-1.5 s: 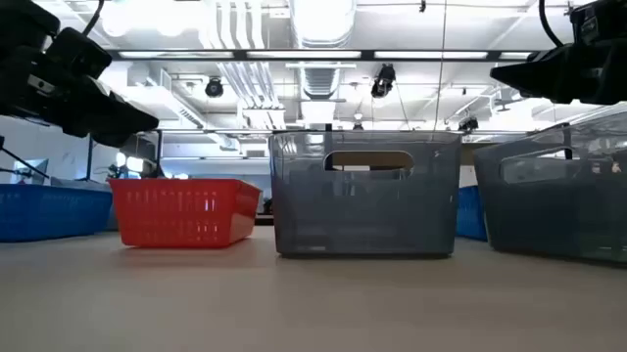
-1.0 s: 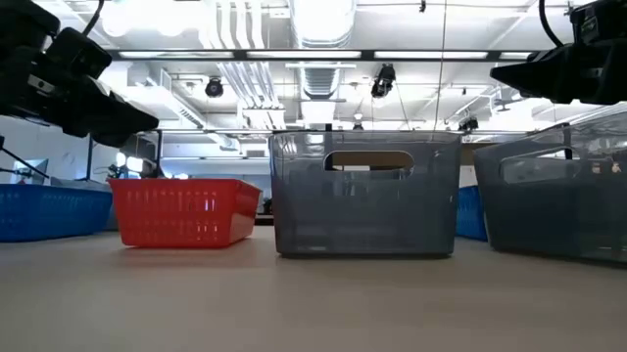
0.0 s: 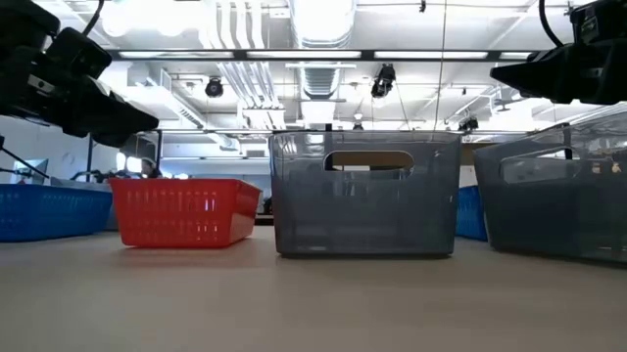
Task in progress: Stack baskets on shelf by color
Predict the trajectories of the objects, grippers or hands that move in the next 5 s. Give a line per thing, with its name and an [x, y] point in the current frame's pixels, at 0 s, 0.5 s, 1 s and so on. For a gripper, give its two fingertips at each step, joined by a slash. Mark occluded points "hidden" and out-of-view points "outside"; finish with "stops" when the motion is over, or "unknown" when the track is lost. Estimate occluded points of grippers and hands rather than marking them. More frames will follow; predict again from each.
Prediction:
blue slotted plastic basket: [486, 212] [486, 212] [486, 212] [486, 212] [486, 212] [486, 211] [487, 208] [486, 210] [484, 212] [454, 184] [405, 138]
right gripper: [491, 72]/[497, 76] [491, 72]/[497, 76] [491, 72]/[497, 75] [482, 84]/[489, 88] [468, 106]/[476, 110] [464, 134]/[470, 138] [477, 172]/[476, 176] [486, 190]/[481, 193] [492, 196]/[488, 198] [462, 171]/[460, 172] [409, 126]/[410, 126]

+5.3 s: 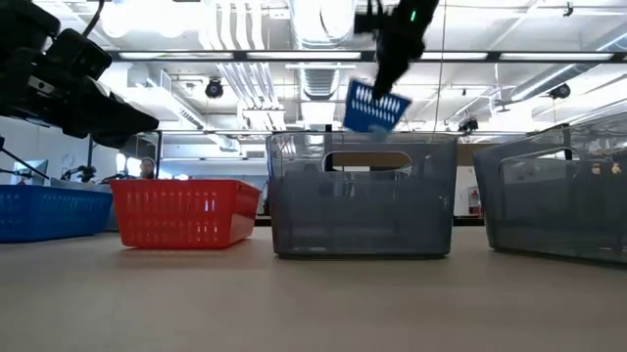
blue slotted plastic basket: [375, 110] [362, 121] [358, 126] stops
translucent gray bin: [578, 191] [578, 191] [578, 191] [578, 191] [578, 191] [578, 191] [577, 191] [575, 183] [571, 124] [535, 40] [482, 55]
right gripper: [376, 99]/[379, 99] [359, 116]/[362, 115] [353, 105]/[357, 104] [355, 76]/[359, 74] [424, 62]/[429, 61] [528, 106]/[535, 106] [515, 154]/[531, 157] [540, 177]/[558, 180] [589, 111]/[601, 110] [546, 24]/[554, 23] [488, 55]/[494, 55]

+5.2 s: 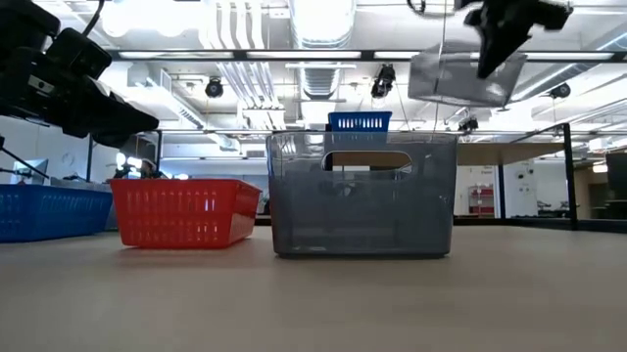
translucent gray bin: [467, 75] [488, 113] [498, 116] [497, 120] stops
red slotted plastic basket: hidden hidden hidden hidden hidden hidden hidden hidden hidden [465, 41] [435, 90]
right gripper: [480, 77]/[485, 77] [499, 110]/[503, 109] [517, 111]/[521, 110] [525, 105]/[530, 105] outside outside outside outside outside [484, 30]/[490, 30] [445, 83]/[449, 82]

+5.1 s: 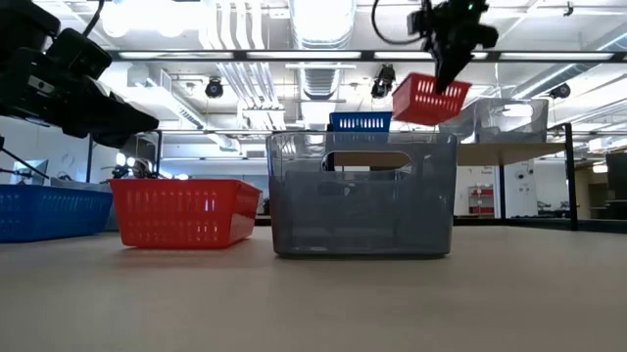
red slotted plastic basket: [429, 100] [426, 123] [427, 130] stops
translucent gray bin: [362, 195] [362, 195] [362, 195] [362, 195] [362, 195] [362, 195] [362, 195] [444, 186] [547, 197] [547, 197] [503, 197]
right gripper: [437, 94]/[441, 93] [431, 121]/[435, 120] [436, 120]/[441, 120] [432, 86]/[437, 86] [400, 58]/[440, 65] [363, 81]/[373, 81] [308, 145]/[320, 145] [542, 144]/[554, 143] [547, 85]/[553, 83] [457, 162]/[475, 170] [471, 141]/[486, 145]

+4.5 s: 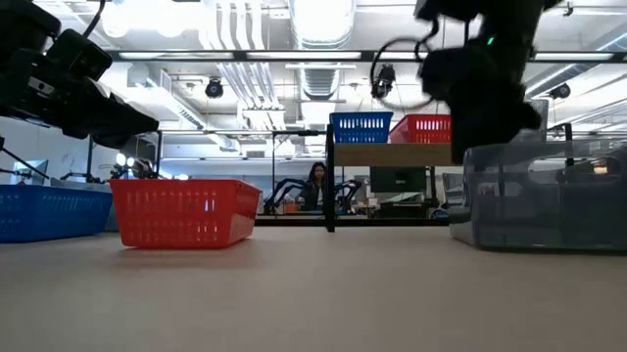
translucent gray bin: [547, 197] [503, 197] [459, 198] [433, 198] [431, 198] [429, 199] [432, 200] [432, 200] [424, 200] [412, 199] [412, 200]
right gripper: [457, 162]/[475, 170] [471, 141]/[486, 145] [486, 119]/[497, 120] [469, 89]/[503, 95] [475, 103]/[522, 114] [545, 143]/[554, 141] [467, 113]/[480, 119] [322, 136]/[349, 155] [325, 160]/[345, 169] [391, 149]/[397, 148] [434, 134]/[440, 133]

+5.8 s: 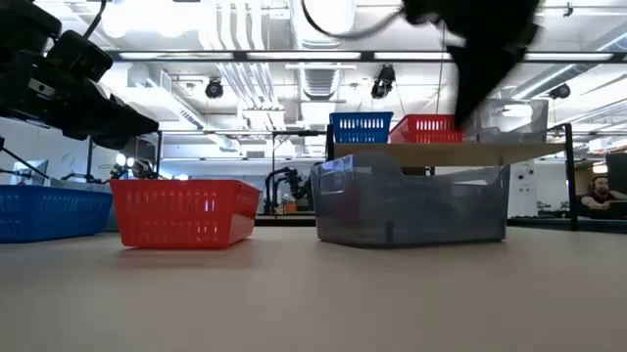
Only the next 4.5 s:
translucent gray bin: [411, 200] [424, 199] [437, 198] [458, 197] [508, 197] [558, 198] [578, 198] [558, 169] [508, 95] [458, 22]
right gripper: [456, 127]/[460, 124] [465, 146]/[471, 144] [474, 165]/[481, 163] [482, 180]/[489, 179] outside outside outside [623, 177]/[625, 181] outside outside

